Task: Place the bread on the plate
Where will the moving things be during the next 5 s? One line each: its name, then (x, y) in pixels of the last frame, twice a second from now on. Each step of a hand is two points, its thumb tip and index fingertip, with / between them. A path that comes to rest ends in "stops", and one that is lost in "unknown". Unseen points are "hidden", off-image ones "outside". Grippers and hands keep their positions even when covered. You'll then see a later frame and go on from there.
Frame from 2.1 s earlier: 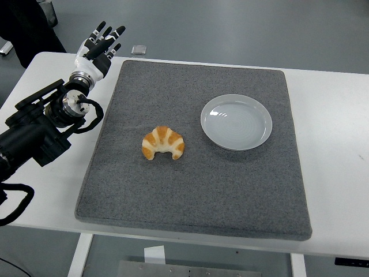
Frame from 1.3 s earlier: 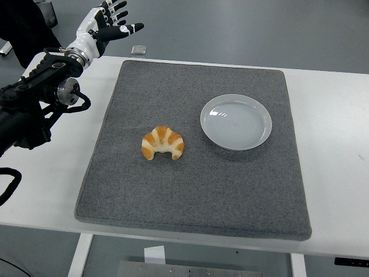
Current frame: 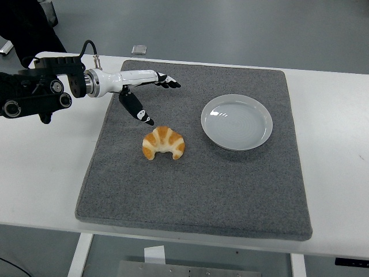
croissant: (163, 142) (163, 142) (163, 142) (163, 142) (163, 142) (163, 142) (159, 138) (158, 133) (167, 93) (187, 58) (209, 41)
black and white robot hand: (153, 124)/(179, 86) (155, 137)/(183, 102) (156, 148)/(186, 114) (161, 152)/(191, 119) (161, 158)/(192, 127) (165, 156)/(191, 132) (165, 149)/(182, 139) (165, 144)/(180, 136) (176, 104)/(191, 95) (196, 70)/(212, 60) (218, 53)/(235, 41)

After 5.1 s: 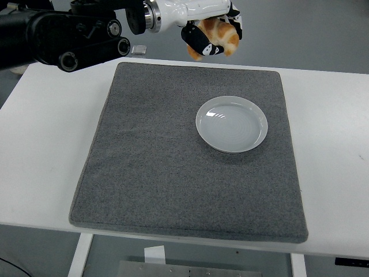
croissant: (213, 38) (238, 69) (230, 99) (220, 120) stops
black and white robot hand: (223, 50)/(240, 38) (247, 79)/(263, 69) (238, 109)/(252, 100) (228, 129)/(242, 121) (226, 132)/(239, 124) (224, 130)/(237, 122) (222, 131)/(239, 116) (221, 132)/(251, 96) (235, 106)/(259, 60) (217, 53)/(209, 8) (171, 26)/(148, 2)

